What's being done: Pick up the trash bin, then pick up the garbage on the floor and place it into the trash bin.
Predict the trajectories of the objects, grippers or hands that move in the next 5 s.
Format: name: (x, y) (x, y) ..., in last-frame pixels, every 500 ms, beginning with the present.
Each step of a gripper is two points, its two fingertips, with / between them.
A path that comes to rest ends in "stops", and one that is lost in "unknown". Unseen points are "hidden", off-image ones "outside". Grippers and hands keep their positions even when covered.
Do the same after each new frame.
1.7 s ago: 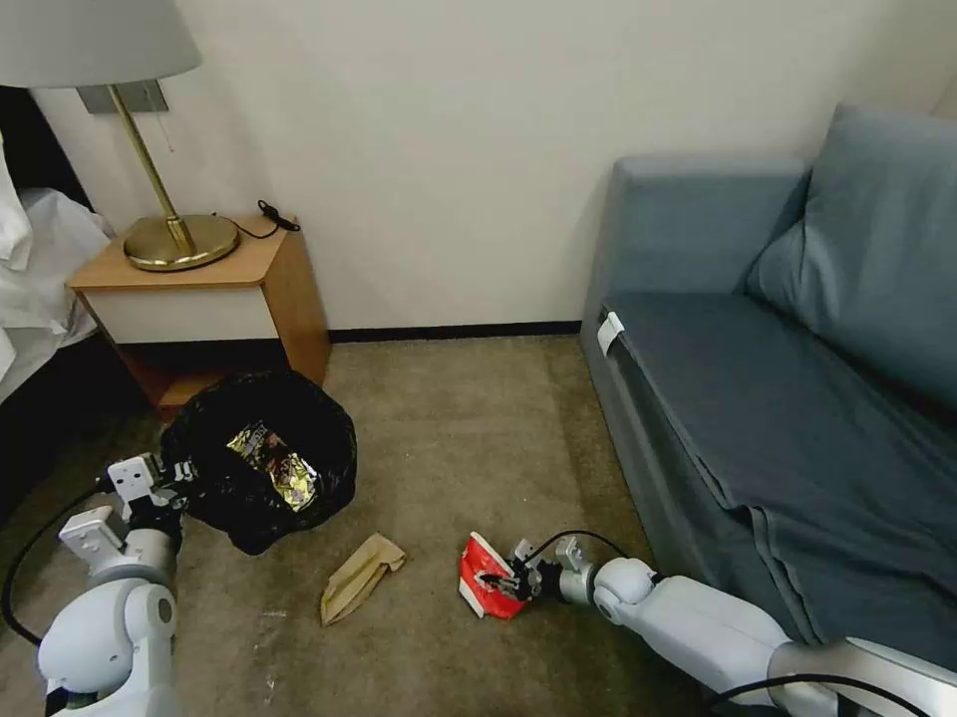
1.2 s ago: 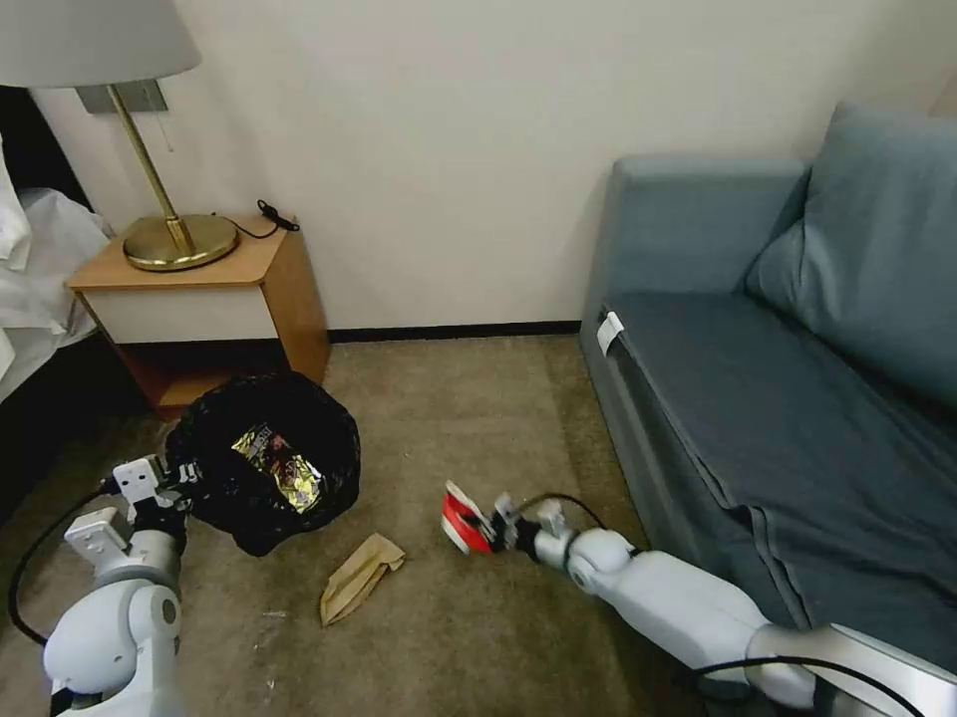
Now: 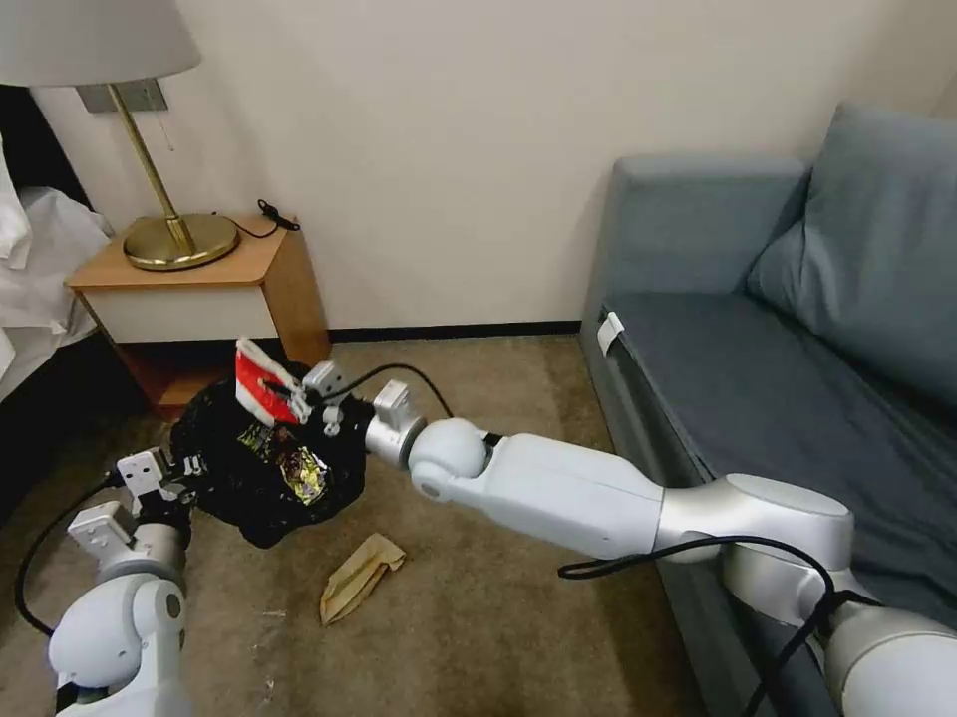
white trash bin with black liner: (269, 454) (267, 453) (265, 451) (252, 452) (239, 452) (230, 453) (233, 457) (234, 460) (226, 462) stops
flattened red paper cup: (269, 385) (283, 429) (296, 472) (284, 471) (271, 471) (263, 472) (267, 476) (267, 478) (261, 481) stops
crumpled brown paper bag: (359, 577) (359, 577) (359, 577) (359, 577) (359, 577) (359, 577) (354, 580) (344, 586) (335, 599) (331, 605) (331, 607)
shiny gold foil wrapper: (286, 460) (283, 458) (281, 456) (269, 455) (257, 453) (248, 453) (252, 457) (253, 460) (246, 462) stops
robot's left gripper: (193, 443)/(196, 442) (196, 445)/(199, 444) (187, 442)/(190, 441) (136, 455)/(139, 453) (144, 451)/(147, 449) (148, 451)/(151, 450) (152, 454)/(155, 452) (154, 455)/(157, 454) (144, 457)/(147, 456) stops
robot's right gripper: (271, 377)/(271, 378) (278, 421)/(269, 431) (309, 367)/(275, 402) (417, 313)/(381, 349) (435, 430)/(428, 476) (395, 488)/(412, 534) (406, 505)/(430, 548) (384, 513)/(396, 563) (364, 546)/(383, 599) (351, 562)/(375, 614) (356, 557)/(381, 607)

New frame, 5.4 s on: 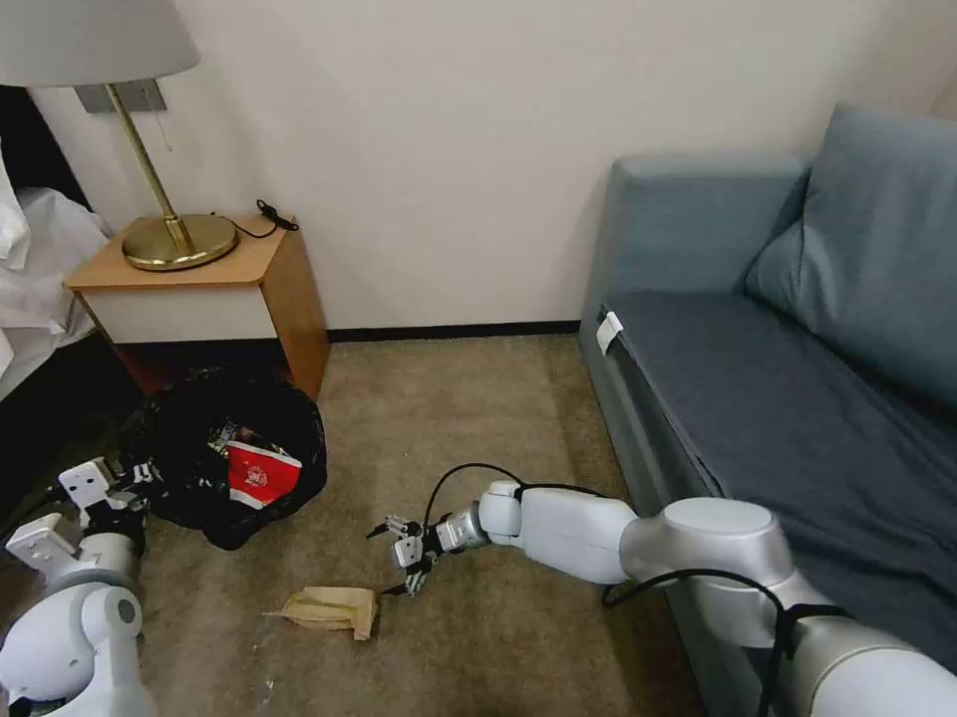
white trash bin with black liner: (226, 454) (232, 454) (229, 460) (226, 463) (226, 462) (226, 460) (223, 459) (244, 457) (255, 462) (262, 463) (265, 460)
flattened red paper cup: (260, 474) (265, 474) (262, 481) (260, 484) (260, 481) (260, 481) (257, 478) (274, 478) (284, 483) (292, 484) (293, 482)
crumpled brown paper bag: (332, 609) (332, 609) (332, 609) (329, 609) (327, 612) (327, 600) (369, 538) (452, 414) (415, 307) (287, 325) (244, 397)
shiny gold foil wrapper: (245, 454) (250, 454) (247, 462) (245, 465) (245, 462) (245, 462) (242, 459) (260, 459) (271, 463) (278, 464) (280, 463)
robot's left gripper: (145, 452)/(148, 451) (150, 450)/(153, 449) (147, 455)/(150, 454) (144, 459)/(147, 458) (145, 457)/(148, 456) (145, 456)/(147, 455) (143, 454)/(146, 452) (168, 450)/(171, 449) (180, 455)/(183, 454) (190, 455)/(193, 454) (192, 453)/(195, 452)
robot's right gripper: (370, 538)/(386, 593) (337, 547)/(336, 608) (327, 580)/(325, 643) (349, 587)/(349, 646) (346, 597)/(345, 626) (343, 608)/(343, 608) (383, 548)/(383, 548) (465, 416)/(465, 416) (433, 316)/(432, 317) (288, 347)/(288, 347) (259, 422)/(258, 422)

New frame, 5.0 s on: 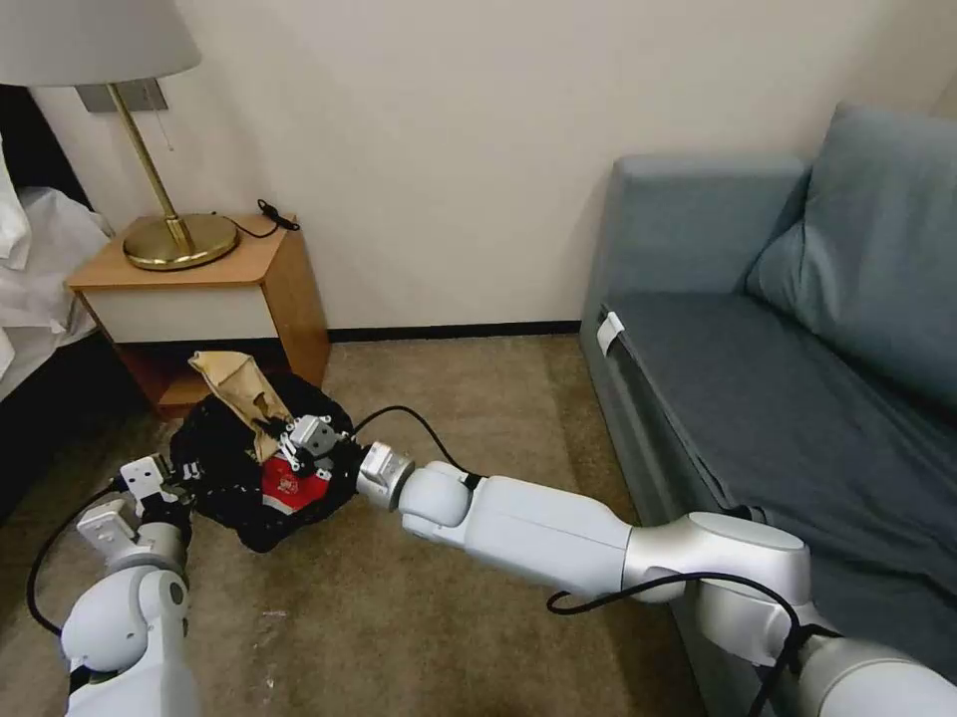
white trash bin with black liner: (265, 460) (262, 460) (262, 460) (245, 462) (250, 463) (250, 463) (244, 454) (245, 463) stops
flattened red paper cup: (293, 482) (293, 481) (298, 479) (286, 482) (290, 484) (292, 481) (278, 453) hidden hidden hidden hidden
crumpled brown paper bag: (244, 397) (275, 462) (280, 468) (268, 470) (272, 472) (274, 472) (263, 457) (262, 469) hidden hidden hidden
robot's left gripper: (192, 453)/(195, 452) (188, 453)/(191, 452) (188, 453)/(191, 452) (171, 457)/(173, 455) (176, 457)/(179, 456) (178, 467)/(180, 466) (179, 473)/(181, 471) (180, 474)/(189, 464) (160, 479)/(192, 442) (164, 428)/(224, 405) (215, 410)/(275, 407)
robot's right gripper: (259, 422)/(258, 422) (270, 431)/(253, 456) (349, 283)/(299, 328) (586, 287)/(527, 295) (637, 341)/(575, 344) (624, 362)/(564, 365) (633, 365)/(572, 371) (631, 374)/(570, 383) (625, 376)/(565, 386) (630, 378)/(569, 386) (634, 385)/(574, 387)

